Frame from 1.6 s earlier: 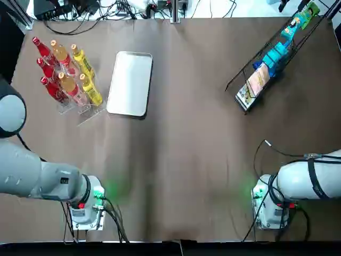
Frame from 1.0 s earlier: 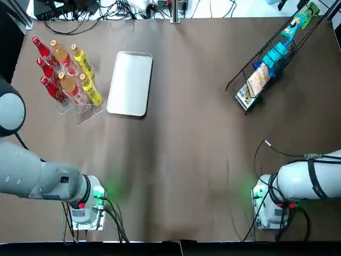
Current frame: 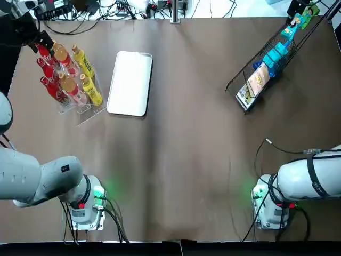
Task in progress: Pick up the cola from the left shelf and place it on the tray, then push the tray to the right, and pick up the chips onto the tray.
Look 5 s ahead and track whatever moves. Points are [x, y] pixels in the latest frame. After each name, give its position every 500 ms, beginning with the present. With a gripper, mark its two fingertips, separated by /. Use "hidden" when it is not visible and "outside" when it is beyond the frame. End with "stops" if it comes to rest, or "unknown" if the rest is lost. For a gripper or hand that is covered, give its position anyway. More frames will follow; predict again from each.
red cola bottle: [51, 74] [51, 74] [51, 74] [51, 74] [33, 41] [74, 44] [108, 58] [117, 64] [123, 68] [128, 73] [128, 73]
blue chips bag: [293, 28] [292, 29] [291, 31] [291, 32] [291, 32] [294, 29] [297, 26] [290, 26] [282, 25] [274, 25] [268, 33]
left gripper: [36, 52]/[52, 54] [36, 60]/[49, 58] [36, 67]/[47, 62] [38, 66]/[44, 63] [24, 33]/[29, 30] [61, 30]/[68, 27] [100, 45]/[106, 42] [103, 49]/[113, 46] [102, 52]/[115, 49] [100, 56]/[116, 53] [103, 75]/[117, 75]
right gripper: [288, 23]/[297, 18] [289, 27]/[296, 24] [291, 30]/[294, 30] [292, 29]/[295, 29] [292, 28]/[296, 28] [296, 24]/[299, 23] [299, 22]/[302, 21] [293, 22]/[296, 21] [285, 22]/[288, 22] [278, 23]/[280, 23] [273, 29]/[275, 29]

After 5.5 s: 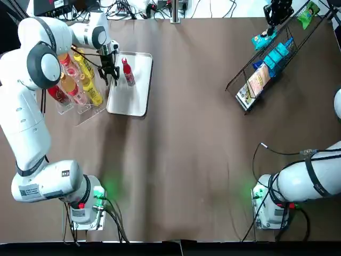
red cola bottle: [128, 73] [132, 71] [137, 71] [151, 75] [165, 79] [177, 82] stops
white rectangular tray: [130, 84] [133, 83] [138, 82] [151, 86] [165, 90] [176, 93] stops
blue chips bag: [264, 39] [257, 36] [249, 35] [233, 47] [217, 60] [203, 71] [196, 78] [191, 85] stops
left gripper: [107, 85]/[116, 85] [112, 85]/[117, 85] [118, 84]/[120, 84] [126, 76]/[131, 75] [133, 68]/[143, 67] [132, 57]/[145, 55] [95, 32]/[113, 33] [79, 20]/[98, 23] [74, 17]/[93, 17] [69, 17]/[88, 16] [64, 16]/[83, 15]
right gripper: [268, 35]/[271, 35] [261, 33]/[264, 33] [253, 32]/[256, 32] [236, 45]/[239, 45] [219, 57]/[222, 57] [204, 69]/[206, 69] [196, 76]/[199, 76] [194, 78]/[196, 77] [199, 72]/[201, 71] [217, 56]/[221, 56] [241, 37]/[246, 38]

